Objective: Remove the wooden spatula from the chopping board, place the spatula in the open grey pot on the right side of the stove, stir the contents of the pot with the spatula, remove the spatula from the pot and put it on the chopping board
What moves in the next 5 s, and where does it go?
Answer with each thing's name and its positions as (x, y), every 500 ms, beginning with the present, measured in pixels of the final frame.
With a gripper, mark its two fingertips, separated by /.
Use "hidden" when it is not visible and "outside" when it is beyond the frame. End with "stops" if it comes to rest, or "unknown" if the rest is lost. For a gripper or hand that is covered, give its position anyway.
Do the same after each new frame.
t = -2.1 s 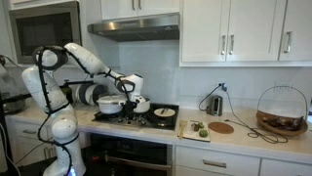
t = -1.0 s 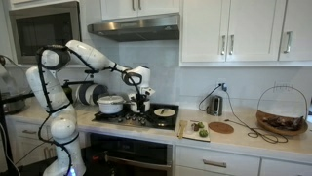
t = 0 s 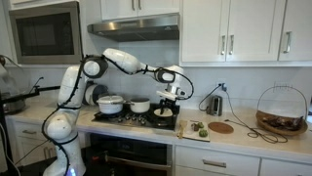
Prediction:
gripper: (172, 119)/(162, 114) (182, 123)/(170, 119) (182, 123)/(170, 119) (184, 128)/(172, 125) (187, 133)/(174, 131) (186, 135)/(173, 135) (185, 135)/(173, 136) (185, 135)/(176, 136) (182, 136)/(179, 136) (182, 136)/(179, 136) (182, 131)/(178, 131)

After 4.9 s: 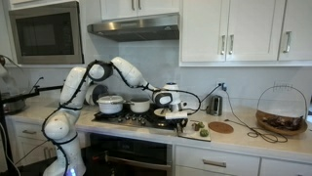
wooden spatula: (182, 125) (181, 118) (181, 108) (173, 100) (160, 100) (148, 100) (143, 100) (142, 100) (141, 100) (141, 99) (138, 96)
gripper: (182, 132)/(179, 132) (181, 124)/(177, 125) (181, 110)/(177, 111) (173, 102)/(169, 102) (161, 101)/(158, 101) (149, 101)/(145, 101) (145, 101)/(141, 101) (145, 101)/(141, 101) (145, 101)/(141, 102) (145, 101)/(141, 101) (141, 93)/(138, 93)

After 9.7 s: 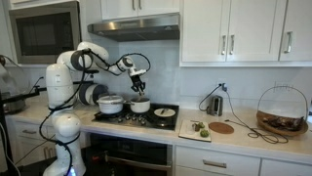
wooden spatula: (140, 98) (147, 100) stops
gripper: (144, 94)/(141, 95) (145, 92)/(138, 94) (145, 89)/(135, 91) (143, 82)/(134, 84) (140, 77)/(134, 79) (139, 77)/(135, 78) (138, 76)/(135, 77) (143, 82)/(140, 83) (150, 85)/(148, 87) (153, 88)/(152, 90) (155, 91)/(154, 93)

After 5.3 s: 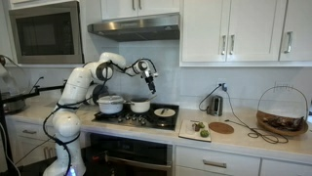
gripper: (155, 92)/(154, 94) (155, 95)/(154, 96) (155, 97)/(155, 98) (156, 97)/(155, 98) (156, 97)/(156, 98) (156, 97)/(156, 98) (155, 96)/(155, 96) (153, 93)/(153, 93) (153, 91)/(154, 92) (152, 89)/(152, 90) (149, 88)/(150, 89)

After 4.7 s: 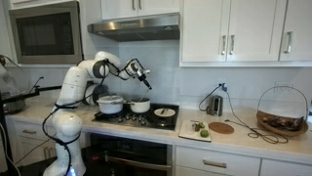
wooden spatula: (144, 97) (144, 97) (145, 96) (144, 97) (143, 98) (141, 99) (144, 100) (147, 101) stops
gripper: (151, 89)/(151, 89) (149, 88)/(150, 88) (152, 87)/(153, 88) (152, 88)/(153, 89) (151, 92)/(151, 92) (148, 93)/(147, 93) (149, 91)/(149, 92) (154, 94)/(155, 95) (158, 96)/(159, 97) stops

